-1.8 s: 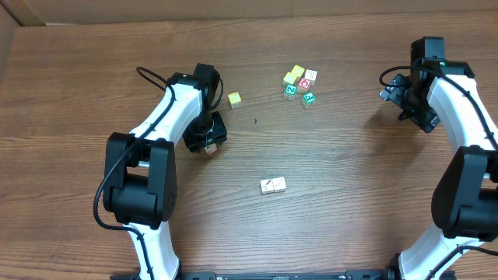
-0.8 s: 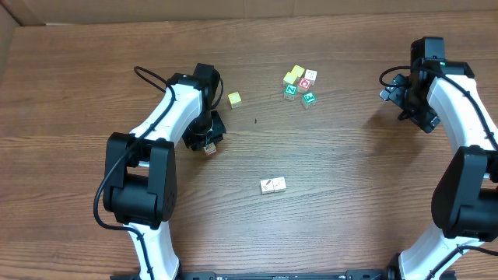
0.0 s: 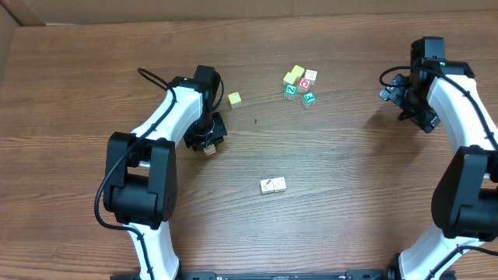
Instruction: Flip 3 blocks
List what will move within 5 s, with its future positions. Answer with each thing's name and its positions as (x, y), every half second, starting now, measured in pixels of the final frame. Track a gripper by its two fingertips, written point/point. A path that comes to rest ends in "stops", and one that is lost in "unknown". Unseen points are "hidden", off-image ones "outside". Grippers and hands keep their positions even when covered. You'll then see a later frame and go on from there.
wooden block with leaf picture and red side: (209, 148) (209, 151) (210, 155) (219, 162) (235, 178) (245, 183) (246, 189) stops
robot's left gripper: (204, 148)/(214, 144) (204, 150)/(212, 148) (206, 156)/(212, 155) (213, 160)/(220, 160) (232, 181)/(240, 181) (241, 184)/(249, 184) (242, 189)/(250, 188) (235, 188)/(251, 186) (227, 177)/(231, 176) (224, 194)/(224, 194) (237, 195)/(237, 195)

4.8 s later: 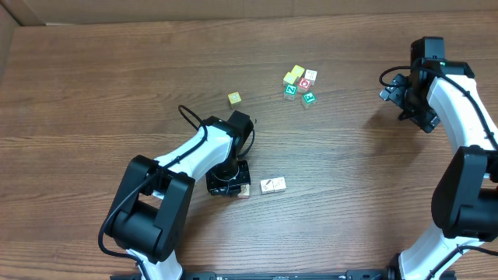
wooden block with leaf picture and red side: (244, 191) (250, 189) (255, 187) (257, 186) stops
robot's left gripper: (232, 196)/(232, 196) (241, 193)/(241, 193) (245, 188)/(245, 188) (248, 183)/(248, 183) (245, 182)/(246, 182) (226, 167)/(226, 167) (222, 181)/(223, 181) (222, 194)/(222, 194) stops
robot's right gripper: (391, 100)/(422, 123) (391, 100)/(422, 123) (391, 100)/(422, 123) (391, 100)/(422, 123) (391, 100)/(422, 123) (391, 100)/(422, 123) (375, 111)/(405, 135) (369, 135)/(401, 159) (373, 159)/(401, 178) (373, 168)/(373, 168) (379, 149)/(379, 149)

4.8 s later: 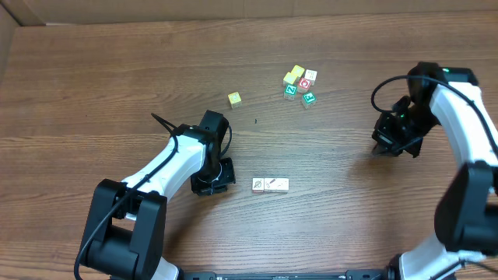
robot's left gripper: (222, 191)/(223, 191) (223, 190)/(223, 190) (223, 189)/(223, 189) (236, 184)/(236, 184) (240, 177)/(240, 177) (242, 183)/(242, 183) (242, 183)/(242, 183) (243, 185)/(243, 185) (246, 186)/(246, 186) stops
robot's right gripper: (373, 155)/(373, 155) (394, 131)/(394, 131) (373, 160)/(373, 160) (325, 171)/(325, 171) (316, 183)/(316, 183) (303, 180)/(303, 180) (302, 183)/(302, 183) (296, 184)/(296, 184) (293, 184)/(293, 184) (292, 188)/(292, 188) (290, 189)/(290, 189)

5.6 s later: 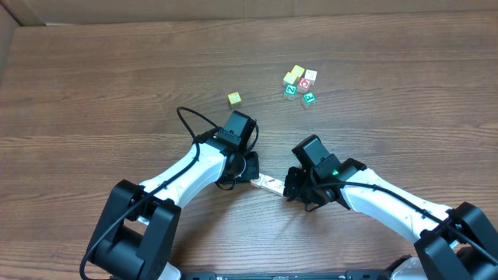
wooden block with leaf picture and red side: (258, 180) (258, 178) (259, 176) (259, 175) (259, 175) (259, 175) (261, 174) (261, 174) (261, 173) stops
pale wooden picture block: (280, 188) (276, 192) (273, 195) (273, 195) (273, 195) stops
robot's left gripper: (248, 176)/(248, 176) (250, 169)/(250, 169) (253, 165)/(253, 165) (232, 165)/(232, 165) (239, 175)/(239, 175) (246, 177)/(246, 177) (250, 180)/(250, 180) (250, 180)/(250, 180) (251, 177)/(251, 177) stops
robot's right gripper: (287, 192)/(287, 192) (281, 199)/(281, 199) (273, 209)/(273, 209) (283, 194)/(283, 194) (293, 185)/(293, 185) (290, 184)/(290, 184) (287, 183)/(287, 183) (280, 191)/(280, 191) (281, 186)/(282, 187) (279, 183)/(280, 183) (276, 185)/(276, 185)

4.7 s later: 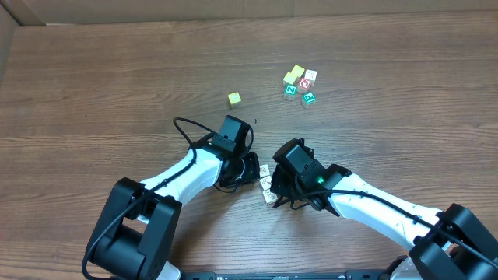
robot's left gripper: (254, 178)/(254, 177) (254, 178)/(254, 178) (254, 177)/(254, 177) (253, 176)/(254, 176) (253, 177)/(253, 177) (252, 180)/(252, 180) (248, 197)/(248, 197) (255, 194)/(255, 194) (255, 194)/(255, 194) (252, 192)/(252, 192) (250, 179)/(250, 178)
robot's right gripper: (278, 183)/(278, 184) (276, 185)/(277, 185) (272, 170)/(274, 171) (277, 170)/(277, 170) (284, 190)/(284, 190) (287, 191)/(287, 191) (291, 188)/(291, 188) (285, 189)/(285, 189) (279, 195)/(279, 195) (280, 193)/(280, 193) (278, 183)/(279, 183)

